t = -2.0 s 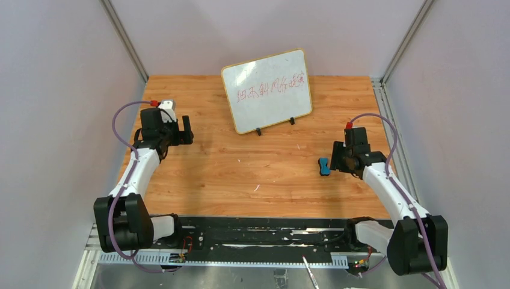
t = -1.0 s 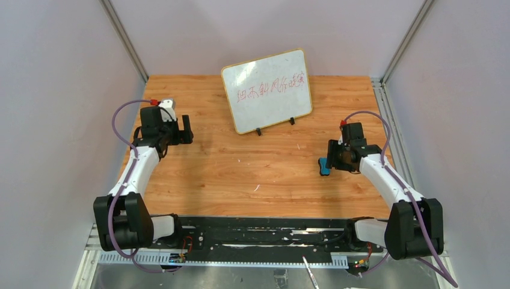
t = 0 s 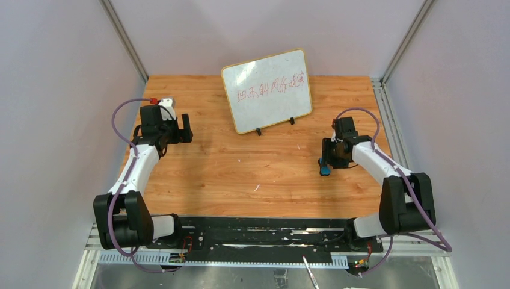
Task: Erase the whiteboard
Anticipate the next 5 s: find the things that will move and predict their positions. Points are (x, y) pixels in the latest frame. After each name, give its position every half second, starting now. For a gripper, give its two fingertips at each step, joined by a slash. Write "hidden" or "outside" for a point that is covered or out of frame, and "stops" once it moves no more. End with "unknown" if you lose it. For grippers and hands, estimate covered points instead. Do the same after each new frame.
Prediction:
blue eraser: (324, 166) (324, 166) (324, 166) (324, 166) (324, 166) (323, 161) (321, 148) (320, 138) (322, 134) (324, 133) (317, 120)
left gripper: (186, 114)/(192, 135) (186, 114)/(192, 135) (186, 114)/(192, 135) (186, 114)/(192, 135) (186, 114)/(192, 135) (186, 110)/(193, 131) (186, 93)/(197, 114) (189, 73)/(206, 94) (199, 62)/(219, 82) (210, 63)/(227, 81) (227, 78)/(229, 81)
right gripper: (324, 140)/(323, 165) (321, 143)/(320, 168) (323, 145)/(322, 168) (322, 148)/(321, 168) (321, 152)/(321, 168) (321, 149)/(321, 164) (321, 136)/(320, 151) (322, 127)/(321, 143) (325, 124)/(323, 141) (327, 123)/(324, 139) (319, 110)/(318, 126)

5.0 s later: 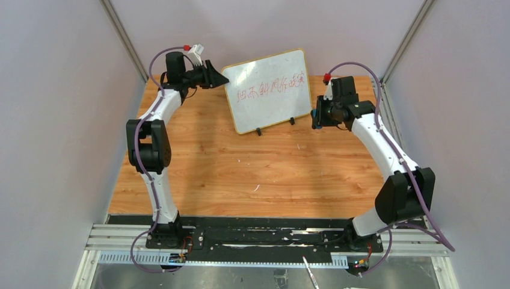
blue eraser: (316, 119) (312, 101) (306, 86) (305, 79) (307, 74) (303, 75) (289, 77) (288, 79) (307, 78) (304, 80) (293, 84)
right gripper: (319, 109)/(317, 125) (314, 92)/(313, 106) (308, 78)/(307, 91) (307, 71)/(306, 85) (308, 67)/(307, 81) (304, 67)/(304, 82) (290, 70)/(290, 84) (290, 72)/(290, 86) (310, 71)/(309, 86) (307, 72)/(306, 87) (296, 76)/(295, 91)

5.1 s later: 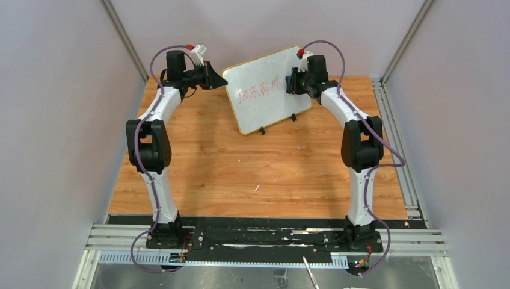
blue eraser: (290, 85) (304, 82) (305, 76) (303, 72) (303, 84) (302, 88) (301, 74) (301, 71) (302, 76) (295, 82) (278, 85)
right gripper: (292, 77)/(292, 92) (306, 75)/(306, 89) (307, 69)/(306, 84) (307, 65)/(305, 80) (306, 76)/(305, 91) (306, 80)/(304, 94) (305, 67)/(304, 81) (304, 64)/(303, 79) (305, 69)/(304, 83) (297, 75)/(297, 89) (280, 77)/(280, 92)

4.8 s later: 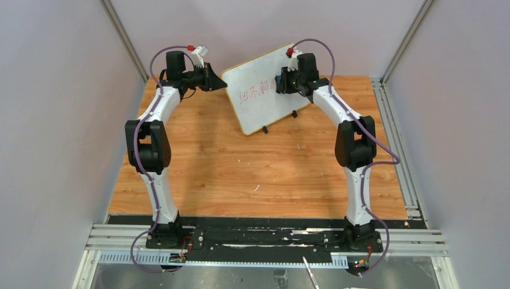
blue eraser: (280, 84) (274, 86) (289, 73) (278, 80) (275, 82) (278, 79) (274, 79) (271, 79) (276, 73) (283, 68) (267, 86)
right gripper: (282, 77)/(282, 91) (277, 79)/(277, 93) (291, 66)/(291, 80) (281, 73)/(280, 87) (277, 75)/(277, 90) (281, 72)/(280, 87) (277, 71)/(277, 86) (274, 71)/(273, 86) (280, 66)/(278, 80) (287, 60)/(285, 75) (271, 78)/(270, 93)

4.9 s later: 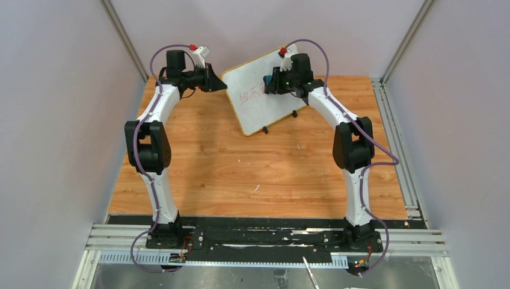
blue eraser: (269, 85) (258, 93) (282, 84) (276, 83) (256, 89) (265, 90) (276, 91) (268, 93) (251, 97) (257, 91) (264, 87)
right gripper: (273, 77)/(271, 92) (261, 85)/(261, 99) (284, 76)/(284, 90) (278, 75)/(277, 89) (259, 81)/(259, 95) (268, 82)/(267, 97) (278, 83)/(278, 98) (269, 85)/(269, 100) (253, 89)/(253, 103) (259, 83)/(259, 97) (266, 79)/(266, 94)

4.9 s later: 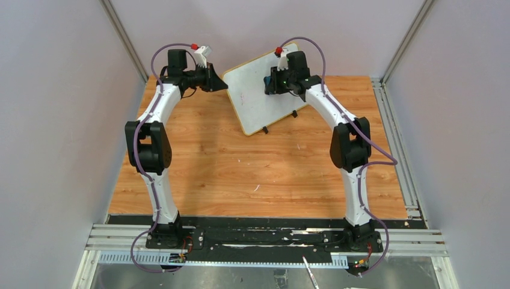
blue eraser: (269, 85) (246, 94) (236, 101) (245, 93) (248, 94) (246, 104) (244, 106) (246, 100) (249, 94) (247, 97) (247, 98)
right gripper: (271, 77)/(271, 92) (248, 86)/(248, 101) (239, 93)/(239, 107) (248, 85)/(248, 99) (251, 86)/(251, 101) (248, 96)/(248, 110) (245, 98)/(246, 112) (247, 92)/(248, 106) (251, 86)/(251, 100) (249, 89)/(249, 103) (249, 90)/(249, 105)

